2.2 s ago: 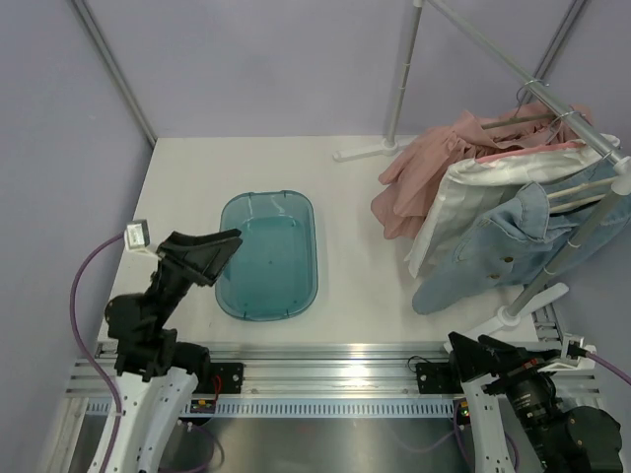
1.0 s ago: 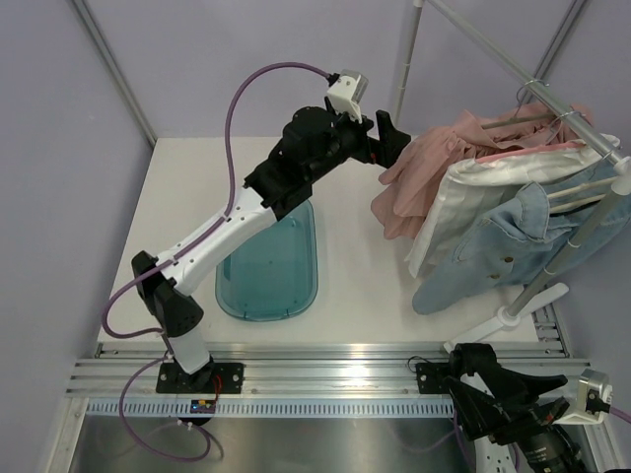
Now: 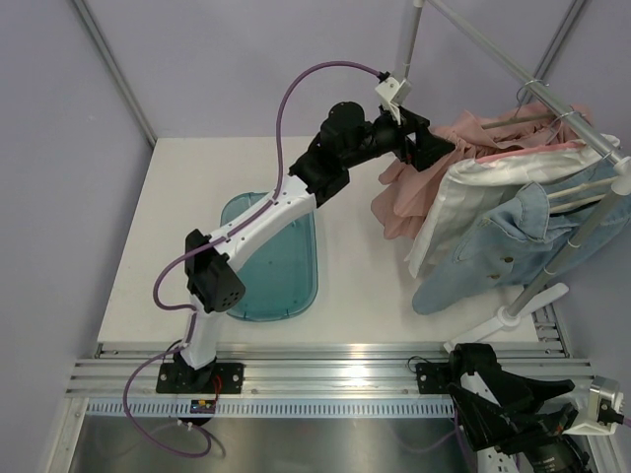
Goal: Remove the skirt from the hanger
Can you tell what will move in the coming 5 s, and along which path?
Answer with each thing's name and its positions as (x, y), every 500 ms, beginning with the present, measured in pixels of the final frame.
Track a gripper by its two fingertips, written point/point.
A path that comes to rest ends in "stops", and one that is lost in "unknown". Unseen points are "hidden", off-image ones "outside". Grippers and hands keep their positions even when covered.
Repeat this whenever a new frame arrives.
pink ruffled skirt: (463, 166) (463, 166) (463, 160) (466, 150) (438, 151) (361, 200) (325, 254) (319, 276) (319, 275) (315, 280) (308, 288)
grey hanger: (519, 121) (519, 121) (513, 116) (501, 100) (461, 96) (386, 147) (353, 203) (344, 224) (343, 223) (342, 226) (339, 234)
robot's left gripper: (429, 123)/(453, 144) (438, 131)/(458, 147) (452, 134)/(453, 135) (449, 122)/(450, 123) (409, 106)/(410, 107) (333, 155)/(334, 156) (288, 241)/(289, 242) (292, 238)/(293, 239) (295, 234)/(296, 235) (286, 240)/(287, 241) (282, 246)/(283, 247)
robot's right gripper: (456, 381)/(481, 362) (456, 381)/(481, 362) (458, 387)/(483, 365) (457, 385)/(482, 364) (454, 374)/(480, 356) (430, 324)/(457, 320) (435, 269)/(458, 268) (417, 181)/(436, 183) (356, 213)/(375, 211) (341, 215)/(355, 213) (327, 217)/(335, 216)

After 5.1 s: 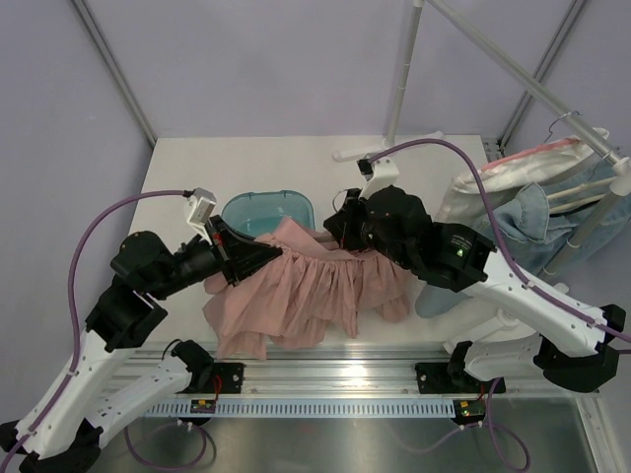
pink ruffled skirt: (307, 291) (315, 292) (334, 290) (342, 288) (343, 291) (322, 269) (311, 278) (315, 303) (319, 306) (333, 312) (347, 295)
grey hanger: (338, 236) (348, 246) (372, 246) (384, 250) (383, 250) (400, 256) (395, 276) (394, 298) (411, 312) (424, 319) (445, 328)
white pleated skirt: (505, 199) (507, 201) (511, 201) (516, 195) (520, 192) (519, 193) (515, 197) stops
blue denim skirt: (521, 238) (522, 240) (526, 240) (534, 235) (539, 231) (537, 233) (531, 236) stops
robot's left gripper: (281, 247)/(282, 248) (264, 243)/(280, 270) (265, 257)/(282, 281) (256, 271)/(257, 272) (229, 255)/(229, 255) (230, 272)/(231, 272) (287, 275)/(292, 282) (297, 254)/(314, 274) (322, 266)/(339, 288) (343, 278)/(360, 300) (362, 275)/(362, 276)
robot's right gripper: (329, 222)/(330, 222) (340, 231)/(340, 231) (362, 225)/(362, 225) (381, 225)/(381, 225) (389, 230)/(389, 230) (420, 215)/(420, 215) (365, 236)/(365, 236) (382, 253)/(382, 253) (387, 257)/(387, 257) (406, 261)/(406, 261) (416, 263)/(416, 263)

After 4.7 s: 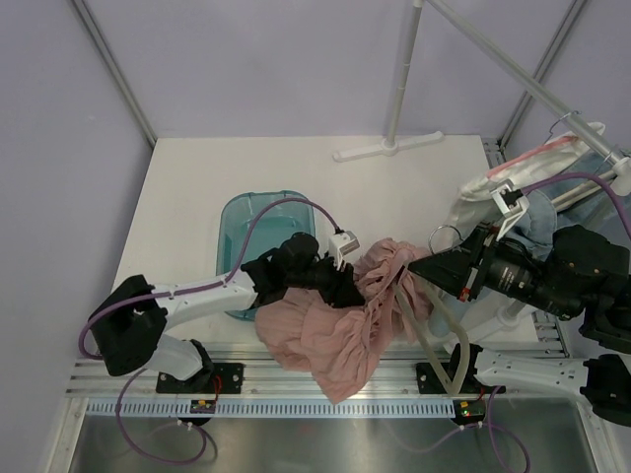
pink ruffled skirt: (344, 315) (350, 277) (273, 207) (284, 238) (262, 232) (242, 247) (259, 251) (271, 252) stops
grey hanger: (432, 323) (456, 332) (463, 339) (453, 340) (448, 340) (440, 339) (434, 338) (397, 324) (348, 285) (313, 264) (298, 259)
robot's left gripper: (358, 292)/(365, 301) (341, 234)/(341, 234) (279, 148)/(280, 148) (264, 182)/(264, 182) (231, 195)/(232, 195) (230, 203)/(230, 203) (270, 217)/(270, 217) (258, 241)/(281, 240) (237, 207)/(258, 225) (243, 246)/(259, 265) (243, 259)/(259, 273)
robot's right gripper: (409, 261)/(409, 261) (428, 265)/(428, 265) (444, 277)/(444, 277) (431, 279)/(431, 279) (428, 281)/(428, 281) (420, 282)/(420, 282) (415, 282)/(415, 282) (384, 277)/(384, 277) (346, 257)/(346, 257) (312, 232)/(312, 232) (305, 225)/(305, 225)

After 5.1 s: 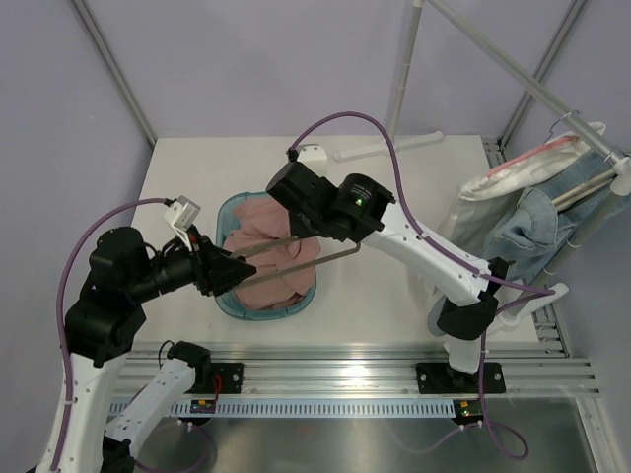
grey hanger: (294, 257) (294, 252) (309, 217) (370, 139) (411, 94) (431, 82) (444, 79) (451, 82) (454, 85) (456, 84) (459, 81)
robot's left gripper: (247, 260)/(256, 267) (251, 262)/(252, 262) (273, 222)/(273, 222) (331, 141)/(332, 141) (388, 110)/(389, 110) (411, 101)/(412, 101) (419, 102)/(420, 102) (425, 106)/(426, 106) (408, 105)/(449, 120) (363, 77)/(411, 94) (435, 151)/(463, 185)
robot's right gripper: (301, 223)/(301, 223) (288, 240)/(328, 231) (378, 257)/(378, 257) (375, 297)/(375, 297) (389, 297)/(389, 297) (394, 301)/(394, 301) (390, 301)/(390, 301) (385, 301)/(385, 301) (387, 301)/(387, 301) (384, 306)/(384, 306) (370, 316)/(370, 316)

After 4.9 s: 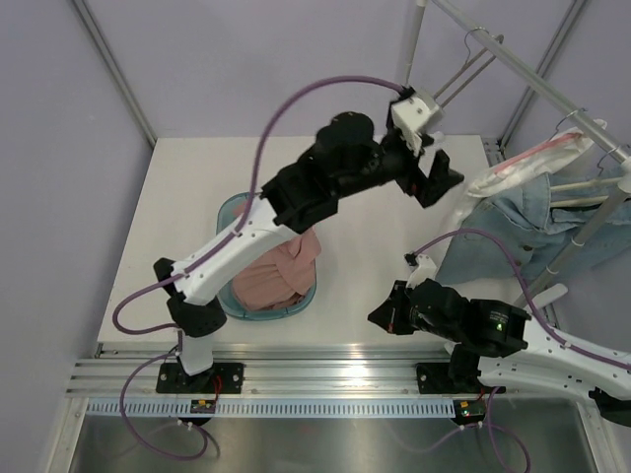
white pleated skirt: (507, 195) (501, 199) (503, 199) (503, 199) (504, 199) (510, 197) (511, 192) (505, 179) (488, 181) (420, 201) (348, 239)
pink hanger: (543, 155) (537, 155) (539, 154) (541, 154) (540, 154) (546, 153) (544, 147) (531, 133) (512, 133) (440, 153) (357, 195)
blue denim skirt: (532, 232) (525, 236) stops
robot's left gripper: (432, 139)/(461, 173) (438, 184)/(461, 219) (428, 155)/(454, 192) (432, 139)/(451, 165) (450, 153)/(464, 175) (470, 169)/(472, 172) (469, 163)/(470, 165) (460, 148)/(461, 150) (439, 154)/(440, 156) (380, 168)/(381, 169) (293, 229)/(294, 230)
robot's right gripper: (371, 316)/(371, 316) (373, 315)/(373, 315) (372, 317)/(372, 317) (371, 318)/(371, 318) (370, 318)/(370, 318) (372, 317)/(372, 317) (373, 318)/(373, 318) (371, 318)/(371, 318) (369, 319)/(369, 319) (355, 319)/(380, 318) (313, 300)/(344, 293)

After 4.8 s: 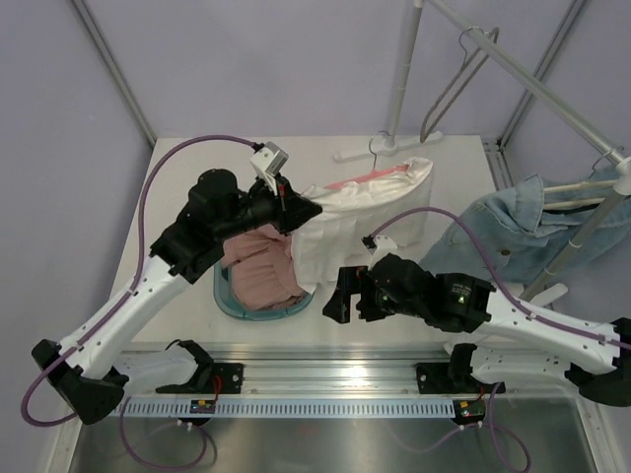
white pleated skirt: (361, 220) (321, 278) (314, 293) (314, 308) (310, 310) (322, 304) (328, 299) (328, 300) (345, 304) (385, 322) (393, 327)
pink hanger: (372, 180) (325, 227) (319, 251) (318, 263) (324, 266) (337, 262) (352, 251) (362, 255) (373, 231) (368, 259) (364, 286)
blue denim skirt: (523, 232) (525, 233) (525, 234) (525, 235) (525, 235) (525, 237) (529, 237) (535, 234) (541, 229) (544, 226) (545, 225)
robot's left gripper: (320, 206)/(322, 207) (272, 257)/(273, 258) (264, 277)/(265, 278) (261, 289)/(262, 291) (265, 288)/(266, 290) (265, 284)/(274, 301) (275, 296)/(275, 296) (257, 286)/(257, 287) (269, 299)/(269, 299) (275, 274)/(283, 290) (269, 267)/(275, 296)
robot's right gripper: (327, 310)/(357, 305) (303, 271)/(329, 263) (308, 246)/(327, 241) (308, 241)/(325, 238) (322, 248)/(322, 248) (340, 244)/(340, 244) (364, 230)/(364, 230) (379, 240)/(379, 240) (436, 203)/(436, 203) (390, 229)/(390, 229) (381, 259)/(381, 259)

